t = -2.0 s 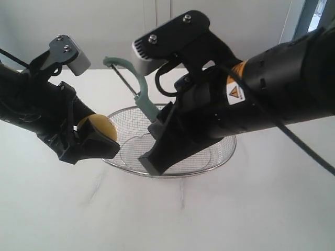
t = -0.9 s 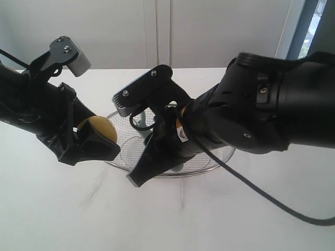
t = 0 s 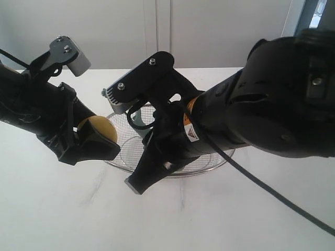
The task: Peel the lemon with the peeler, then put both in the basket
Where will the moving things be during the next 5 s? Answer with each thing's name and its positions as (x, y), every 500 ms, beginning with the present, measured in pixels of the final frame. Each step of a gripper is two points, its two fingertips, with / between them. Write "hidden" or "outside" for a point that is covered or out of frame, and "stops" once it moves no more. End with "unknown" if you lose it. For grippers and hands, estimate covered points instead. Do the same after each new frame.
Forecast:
teal peeler: (142, 131) (138, 139) (140, 135) (142, 132) (144, 129) (143, 131) (142, 133) (141, 135) (140, 134) (138, 138) (136, 141)
robot's right gripper: (149, 152)/(161, 140) (142, 160)/(154, 148) (141, 162)/(153, 150) (137, 163)/(150, 151) (151, 153)/(164, 140) (185, 147)/(199, 134) (162, 148)/(174, 137) (139, 154)/(152, 144) (137, 160)/(150, 150) (140, 159)/(153, 150) (129, 168)/(143, 158)

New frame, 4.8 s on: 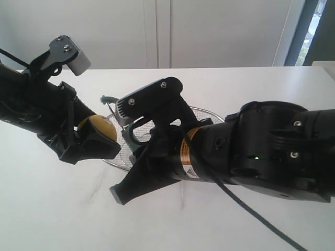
teal peeler: (135, 143) (137, 137) (171, 113) (206, 89) (225, 80) (217, 85) (198, 114) (195, 128) (194, 135) (191, 141) (186, 144)
robot's right gripper: (133, 161)/(146, 152) (135, 157)/(149, 147) (168, 126)/(184, 116) (218, 106)/(235, 96) (220, 106)/(236, 98) (215, 97)/(227, 90) (201, 133)/(210, 126) (195, 144)/(203, 138) (195, 152)/(203, 146) (194, 155)/(203, 148) (191, 128)/(203, 119)

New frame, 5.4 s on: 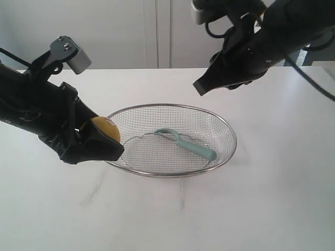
yellow lemon: (100, 133) (101, 131) (105, 111) (123, 81) (143, 110) (143, 137) (146, 140) (158, 138) stops
robot's left gripper: (103, 131)/(122, 153) (103, 131)/(122, 153) (102, 103)/(125, 123) (125, 70)/(152, 87) (139, 105)/(163, 121) (141, 135)/(162, 150) (138, 134)/(167, 154) (139, 110)/(169, 130) (156, 87)/(157, 88) (71, 84)/(73, 86) outside
robot's right gripper: (211, 85)/(222, 77) (266, 73)/(266, 73) (301, 87)/(302, 86) (301, 93)/(301, 93) (301, 92)/(301, 92) (296, 93)/(296, 93) stops

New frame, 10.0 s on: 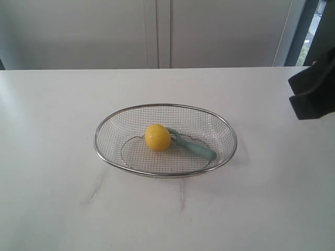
robot's right gripper: (294, 87)/(295, 87) outside outside outside outside outside outside outside stops

